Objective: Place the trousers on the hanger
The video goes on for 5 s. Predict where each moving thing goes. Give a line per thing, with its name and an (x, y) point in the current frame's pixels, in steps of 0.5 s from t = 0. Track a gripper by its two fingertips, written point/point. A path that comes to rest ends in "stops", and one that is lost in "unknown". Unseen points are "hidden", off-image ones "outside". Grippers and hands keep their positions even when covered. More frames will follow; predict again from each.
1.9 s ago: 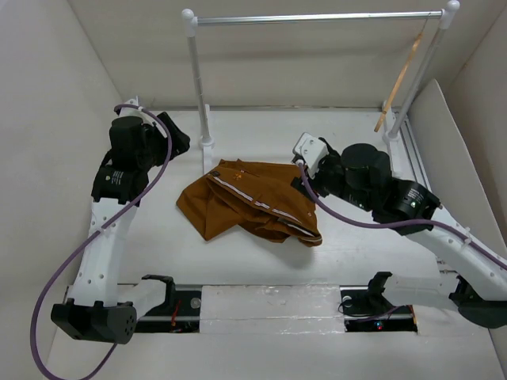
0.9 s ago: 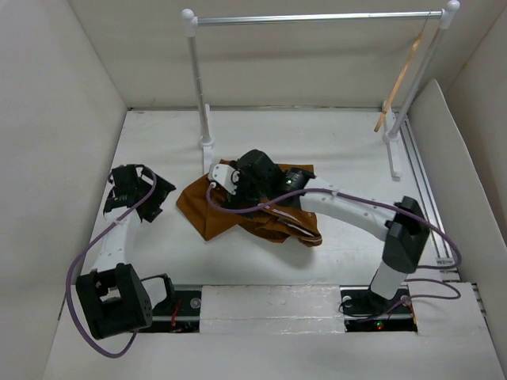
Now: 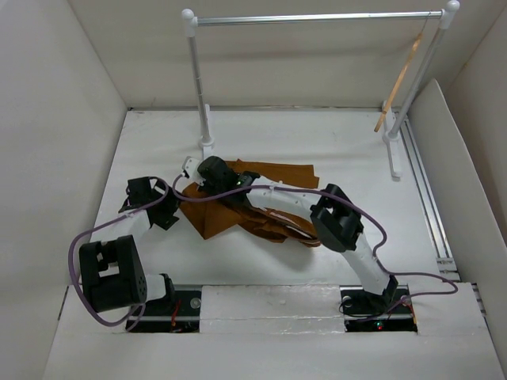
brown trousers: (252, 199) (261, 201) (271, 184) (255, 157) (255, 209) (265, 216) (272, 212) (273, 208) stops
robot's left gripper: (176, 217)/(187, 199) (192, 203)/(202, 190) (181, 166)/(182, 164) (91, 71)/(93, 69) (196, 137)/(197, 136) (207, 147)/(209, 146) (219, 135)/(243, 131) (162, 172)/(180, 160) (140, 225)/(149, 200) (143, 214)/(149, 191) (135, 180)/(136, 179)
robot's right gripper: (218, 184)/(218, 184) (252, 152)/(252, 152) (297, 125)/(297, 124) (364, 98)/(364, 98) (342, 161)/(342, 161) (363, 196)/(363, 196) (383, 153)/(404, 156) (339, 182)/(339, 182) (247, 239)/(251, 220) (218, 236)/(221, 220) (232, 249)/(232, 249)

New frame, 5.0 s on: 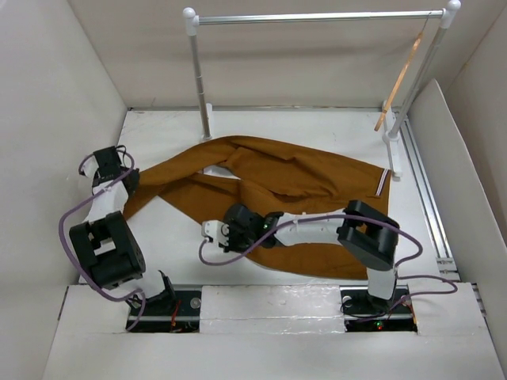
brown trousers: (273, 207) (269, 204) (265, 202) (262, 200) (261, 200) (261, 200) (261, 200) (260, 201) (260, 202) (283, 186) (291, 184)
robot's left gripper: (135, 180)/(136, 178) (130, 161)/(130, 159) (124, 144)/(125, 142) (120, 134)/(122, 132) (131, 147)/(148, 130) (225, 204)/(247, 201) (250, 221)/(272, 225) (251, 227)/(254, 227) (249, 224)/(258, 226) (244, 214)/(265, 219) (199, 202)/(221, 196)
robot's right gripper: (232, 250)/(232, 250) (225, 254)/(225, 234) (220, 237)/(220, 237) (254, 276)/(253, 273) (258, 243)/(261, 226) (344, 191)/(366, 189) (391, 193)/(410, 202) (378, 179)/(393, 185) (375, 180)/(375, 180) (406, 146)/(406, 146) (393, 147)/(405, 150)

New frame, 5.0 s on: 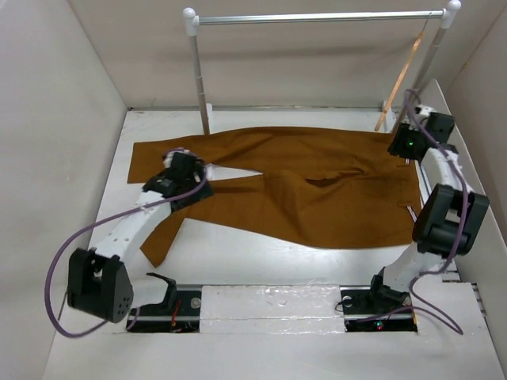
brown trousers: (292, 184) (292, 184) (292, 184) (301, 197) (302, 199) (301, 200) (298, 208) (294, 209) (294, 209) (292, 208) (290, 206)
wooden hanger: (402, 75) (387, 58) (399, 70) (415, 74) (407, 76) (401, 70) (397, 64) (400, 65) (398, 69) (401, 72) (401, 73)
robot's left gripper: (186, 203)/(208, 194) (154, 203)/(170, 186) (157, 191)/(171, 175) (154, 190)/(168, 174) (151, 187)/(162, 173) (145, 161)/(146, 159) (132, 162)/(133, 161) (127, 196)/(146, 177) (130, 192)/(145, 175) (133, 173)/(138, 168) (132, 158)/(141, 149)
robot's right gripper: (387, 149)/(396, 150) (239, 219)/(245, 204) (242, 222)/(243, 220) (254, 275)/(254, 274) (252, 268)/(253, 249) (271, 232)/(278, 216) (280, 191)/(289, 179) (288, 195)/(298, 184) (285, 197)/(291, 188) (280, 211)/(287, 200) (286, 199)/(295, 188)

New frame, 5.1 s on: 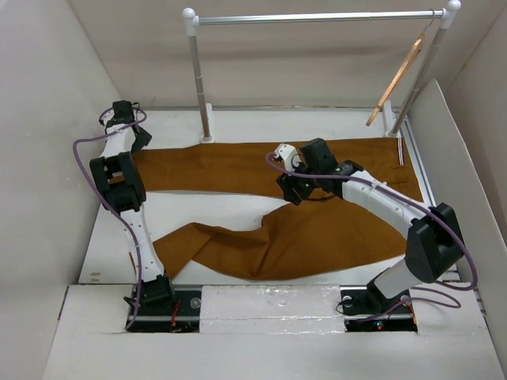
brown trousers: (290, 206) (290, 206) (290, 206) (289, 207) (283, 209) (285, 203) (285, 203) (285, 203) (282, 201) (273, 199) (271, 199)
robot's left gripper: (133, 158)/(145, 146) (137, 141)/(139, 138) (159, 124)/(165, 119) (155, 120)/(161, 116) (122, 108)/(131, 101) (124, 133)/(135, 125) (148, 230)/(160, 214) (159, 246)/(168, 222) (165, 233)/(166, 232) (122, 231)/(122, 229) (103, 236)/(110, 211)
robot's right gripper: (284, 199)/(292, 188) (227, 220)/(228, 215) (181, 235)/(180, 220) (182, 249)/(182, 249) (164, 216)/(164, 216) (200, 190)/(205, 178) (231, 184)/(231, 183) (269, 206)/(273, 192) (281, 196)/(286, 183) (287, 191)/(293, 178) (280, 195)/(287, 181)

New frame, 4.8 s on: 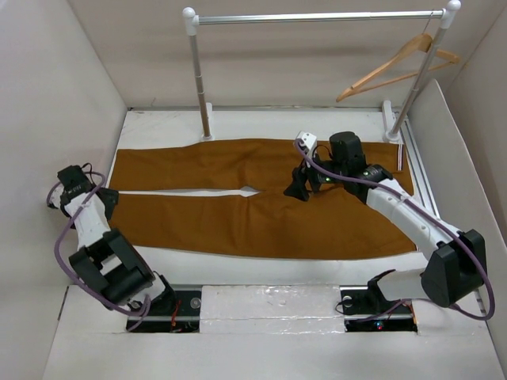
brown trousers: (271, 199) (271, 199) (273, 198) (278, 198) (280, 199) (282, 199) (284, 199) (286, 186) (278, 173) (274, 169) (273, 166)
wooden hanger: (401, 64) (399, 66) (399, 68) (398, 70) (400, 72) (402, 74) (403, 75) (402, 74) (401, 73) (399, 70) (398, 64)
robot's left gripper: (107, 229)/(114, 206) (111, 248)/(114, 233) (114, 241)/(115, 239) (120, 194)/(121, 192) (154, 187)/(155, 185) (154, 190)/(155, 188) (141, 188)/(142, 186) (129, 183)/(130, 181) (112, 173)/(113, 171) (115, 167)/(116, 165) (124, 141)/(127, 138)
robot's right gripper: (283, 193)/(291, 178) (285, 198)/(292, 184) (305, 194)/(314, 184) (355, 196)/(355, 196) (405, 224)/(420, 234) (400, 247)/(412, 260) (412, 243)/(412, 243) (434, 204)/(434, 204) (415, 151)/(415, 151) (394, 133)/(394, 133) (388, 126)/(404, 130)

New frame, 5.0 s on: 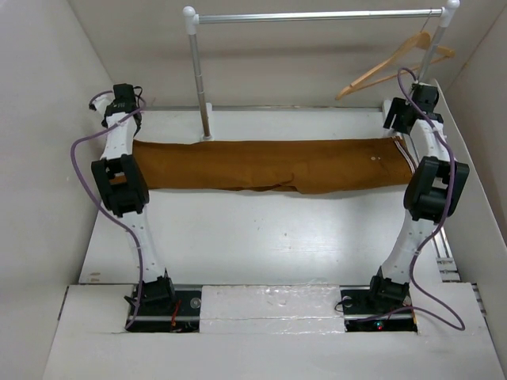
brown trousers: (273, 165) (273, 165) (271, 165) (271, 165) (271, 165) (270, 165) (269, 164) (277, 185) (279, 202) (279, 207) (280, 208)
wooden hanger: (398, 63) (402, 66) (397, 67) (398, 70) (401, 73) (401, 73) (399, 72) (399, 71) stops
robot's left gripper: (124, 141)/(127, 138) (117, 159)/(132, 144) (133, 204)/(142, 187) (135, 196)/(143, 180) (135, 194)/(142, 181) (136, 189)/(139, 183) (137, 186)/(138, 184) (130, 199)/(132, 198) (128, 222)/(132, 217) (152, 195)/(164, 182) (163, 189)/(170, 182)
robot's right gripper: (387, 126)/(405, 130) (384, 153)/(395, 156) (384, 175)/(397, 182) (382, 175)/(395, 185) (391, 183)/(404, 194) (385, 174)/(395, 183) (389, 181)/(389, 181) (403, 202)/(403, 202) (416, 219)/(418, 221) (422, 199)/(435, 215) (415, 215)/(429, 232)

